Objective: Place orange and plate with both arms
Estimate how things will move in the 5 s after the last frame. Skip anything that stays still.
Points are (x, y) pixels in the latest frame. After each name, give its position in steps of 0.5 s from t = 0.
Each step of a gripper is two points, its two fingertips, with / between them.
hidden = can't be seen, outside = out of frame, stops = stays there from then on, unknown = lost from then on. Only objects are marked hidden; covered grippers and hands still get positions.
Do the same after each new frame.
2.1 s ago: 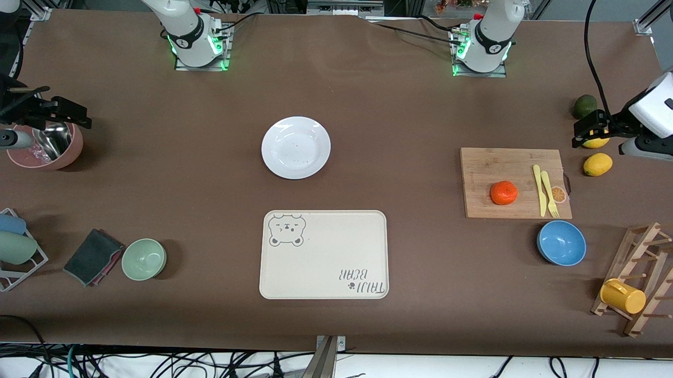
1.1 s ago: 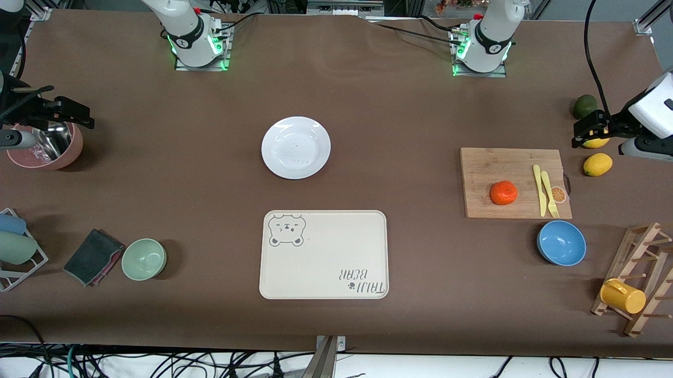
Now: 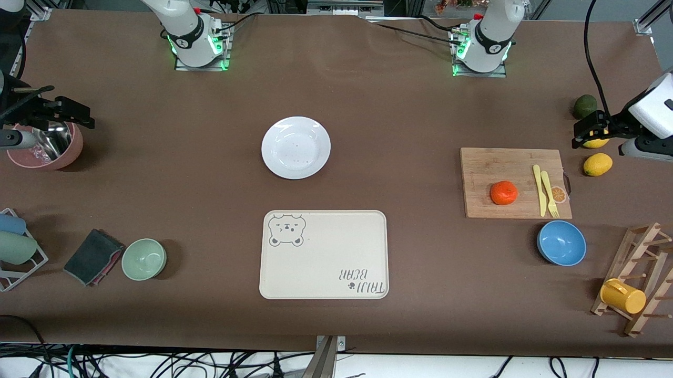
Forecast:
orange: (504, 193) (504, 193) (504, 193) (504, 193) (504, 193) (504, 193) (504, 193) (504, 193) (505, 197) (457, 182) (396, 164)
robot's left gripper: (575, 145)/(618, 151) (575, 145)/(618, 152) (574, 146)/(617, 152) (541, 162)/(579, 170) (502, 192)/(533, 199) (501, 187)/(530, 193) (492, 185)/(521, 186) (488, 185)/(514, 185) (492, 188)/(511, 189) (459, 192)/(479, 190) (399, 177)/(418, 173)

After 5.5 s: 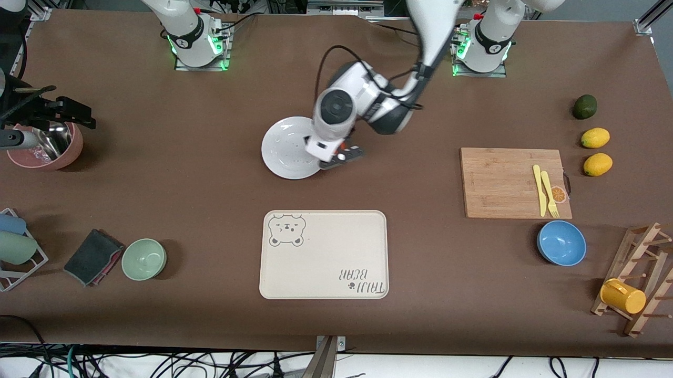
orange: (338, 146) (310, 141) (300, 144) stops
robot's left gripper: (320, 143)/(338, 137) (281, 129)/(298, 123) (287, 143)/(311, 134) (323, 154)/(351, 143) (411, 180)/(443, 175) (496, 188)/(528, 190) (555, 193)/(592, 197) (589, 179)/(632, 183) (564, 140)/(604, 147) (560, 141)/(601, 148) (554, 140)/(595, 149)
robot's right gripper: (51, 127)/(92, 125) (49, 127)/(90, 125) (47, 130)/(89, 128) (61, 139)/(99, 138) (76, 148)/(112, 144) (95, 152)/(129, 147) (151, 158)/(175, 151) (209, 154)/(225, 147) (243, 150)/(258, 141) (256, 154)/(269, 145) (262, 153)/(276, 145)

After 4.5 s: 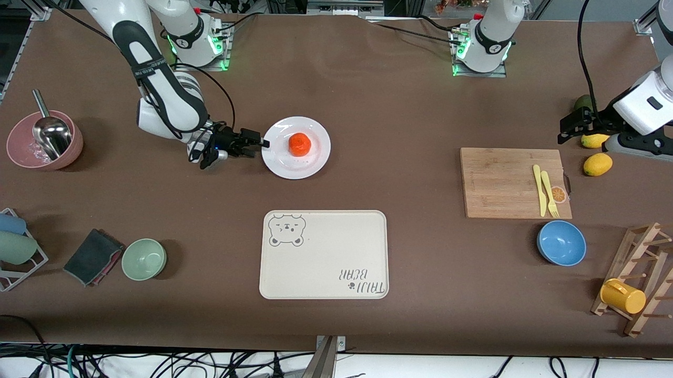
orange: (300, 145) (300, 145) (301, 145) (302, 145) (301, 147) (302, 164) (305, 202) (306, 229) (307, 235) stops
white plate: (296, 148) (296, 148) (297, 148) (298, 148) (297, 150) (298, 167) (301, 206) (303, 231) (303, 237) stops
robot's right gripper: (256, 154)/(269, 144) (262, 153)/(276, 145) (268, 152)/(278, 147) (273, 151)/(277, 149) (275, 150)/(276, 149) (274, 167)/(275, 166) (276, 201)/(277, 201) (279, 231)/(280, 231) (279, 233)/(281, 233) (264, 236)/(275, 236) (203, 207)/(222, 200)

